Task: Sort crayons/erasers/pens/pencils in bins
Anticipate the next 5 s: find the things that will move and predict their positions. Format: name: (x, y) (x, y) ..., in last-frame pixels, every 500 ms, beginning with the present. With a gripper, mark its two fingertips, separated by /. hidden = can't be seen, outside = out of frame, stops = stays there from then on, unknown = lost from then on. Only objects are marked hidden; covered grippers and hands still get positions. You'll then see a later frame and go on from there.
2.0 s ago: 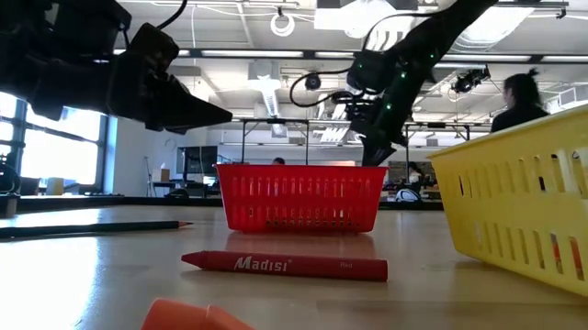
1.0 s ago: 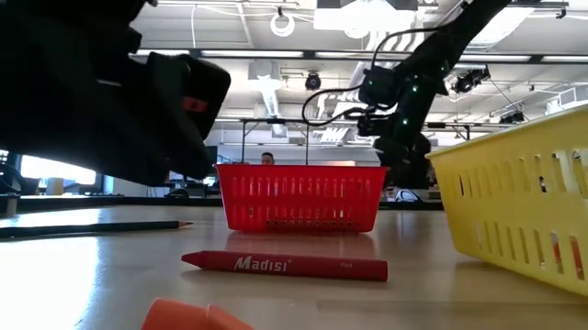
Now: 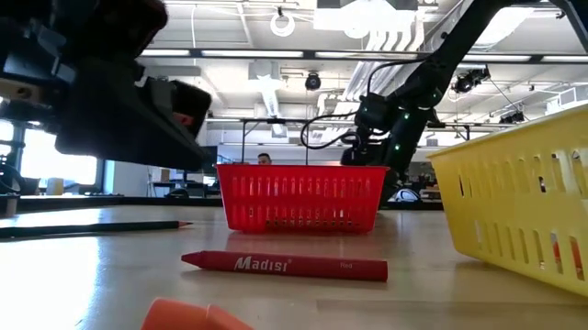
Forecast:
red Madisi crayon: (285, 266) (285, 266) (285, 266) (285, 266) (285, 266) (285, 266) (285, 266) (285, 266) (286, 267) (284, 270) (261, 251)
pink eraser: hidden hidden (393, 141) (466, 116) (529, 141) (540, 171) hidden hidden hidden hidden hidden
robot's left gripper: (203, 148)/(203, 148) (210, 170)/(210, 170) (210, 171)/(210, 171) (210, 170)/(210, 170) (207, 171)/(207, 171) (177, 164)/(176, 164) (210, 79)/(193, 72) (229, 167)/(195, 169) (243, 251)/(220, 263) (226, 261)/(224, 262) (218, 216)/(217, 216)
robot's right gripper: (372, 212)/(374, 211) (378, 192)/(378, 191) (398, 144)/(398, 144) (458, 92)/(457, 93) (553, 151)/(551, 151) (581, 176)/(554, 177) outside/(525, 141) outside/(526, 141) outside/(529, 139) outside/(536, 137) (535, 55)/(527, 56)

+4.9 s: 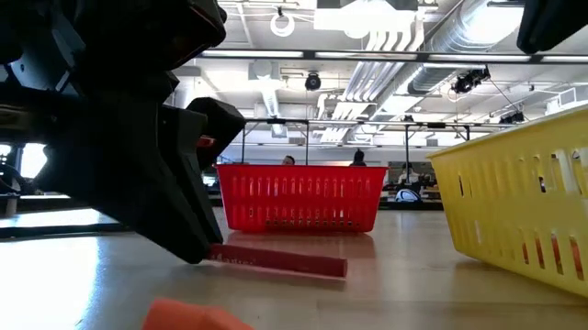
red Madisi crayon: (266, 259) (244, 219) (243, 219) (248, 149) (283, 136) (303, 127) hidden hidden hidden hidden hidden
robot's left gripper: (215, 230)/(215, 230) (192, 194)/(192, 194) (191, 196)/(191, 196) (188, 122)/(188, 122) (244, 85)/(244, 85) (296, 148)/(296, 148) (298, 168)/(298, 168) (293, 160)/(293, 160) (283, 90)/(283, 90) (234, 115)/(234, 115) (212, 113)/(212, 113)
robot's right gripper: (536, 54)/(529, 56) (495, 89)/(494, 89) (476, 71)/(476, 71) (414, 120)/(414, 120) (394, 28)/(394, 28) (378, 39)/(378, 39) (381, 42)/(381, 42) (383, 46)/(383, 46) (390, 66)/(390, 66) (396, 80)/(396, 80) (453, 128)/(453, 128)

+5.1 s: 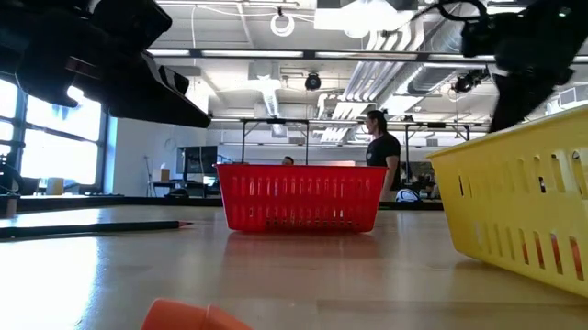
dark pencil: hidden hidden hidden hidden hidden hidden (429, 155) (379, 124) (325, 129) (299, 156) (295, 171)
robot's right gripper: (486, 140)/(486, 140) (574, 181)/(578, 181) outside outside (581, 226)/(582, 226) (528, 211)/(529, 211) (423, 163)/(423, 164) (364, 104)/(364, 105) (296, 120)/(297, 120) (277, 144)/(277, 143) (272, 158)/(273, 157)

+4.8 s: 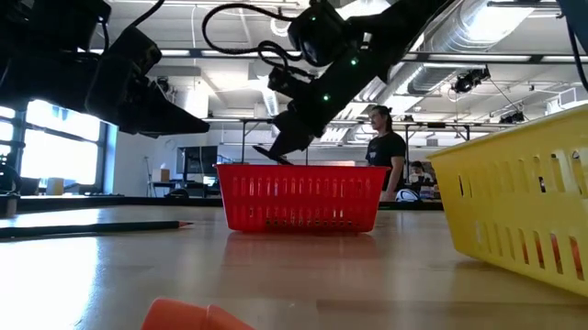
robot's left gripper: (210, 119)/(210, 119) (210, 118)/(210, 118) (208, 121)/(208, 121) (203, 124)/(203, 124) (202, 116)/(202, 116) (156, 119)/(151, 117) (101, 146)/(72, 134) (97, 148)/(57, 140) (102, 191)/(81, 191) (89, 225)/(78, 229) (75, 217)/(75, 217)
robot's right gripper: (272, 153)/(272, 153) (276, 160)/(277, 159) (278, 161)/(281, 160) (291, 105)/(291, 105) (360, 77)/(360, 77) (368, 78)/(368, 78) (368, 78)/(368, 78) stops

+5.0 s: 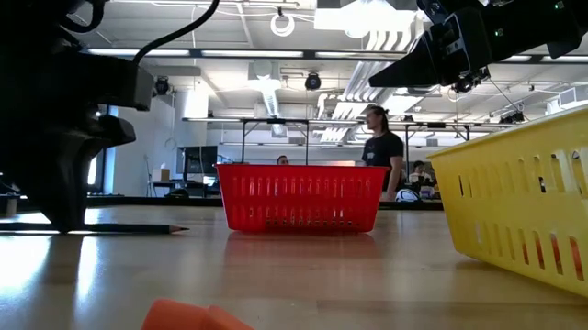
dark green pencil: (87, 227) (77, 225) (105, 220) (132, 216) (143, 214) (143, 214) (103, 218) (62, 222) (31, 224) (39, 219) (46, 214)
robot's left gripper: (75, 217)/(75, 217) (66, 207)/(66, 207) (91, 143)/(91, 143) (65, 167)/(65, 167) (150, 175)/(142, 177) (184, 179)/(175, 181) (154, 209)/(147, 211) (105, 192)/(101, 192) (42, 188)/(17, 190) (43, 219)/(19, 223) (44, 216)/(42, 216)

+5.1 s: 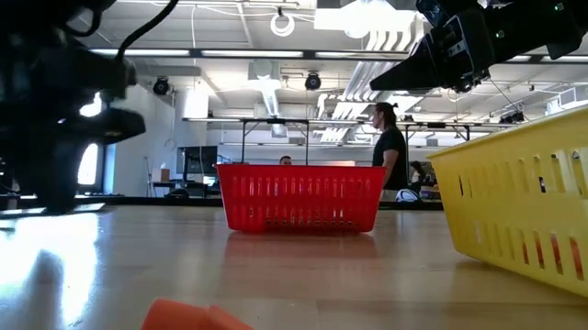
dark green pencil: (48, 213) (23, 210) (100, 215) (120, 216) (124, 216) (124, 216) (106, 217) (113, 216) (143, 214) (154, 214) (154, 214)
robot's left gripper: (60, 204)/(60, 204) (103, 151)/(103, 151) (118, 171)/(117, 171) (135, 188)/(129, 192) (120, 211)/(117, 213) (115, 211)/(115, 211) (104, 209)/(104, 209) (101, 190)/(101, 190) (115, 185)/(115, 185) (161, 177)/(160, 177) (145, 191)/(138, 194)
robot's right gripper: (371, 86)/(371, 86) (371, 85)/(371, 85) (371, 84)/(371, 84) (371, 84)/(371, 84) (371, 84)/(371, 84) (371, 84)/(371, 84) (344, 76)/(344, 76) (323, 58)/(324, 65) (273, 73)/(278, 86) (296, 108)/(296, 109) (308, 95)/(307, 96)

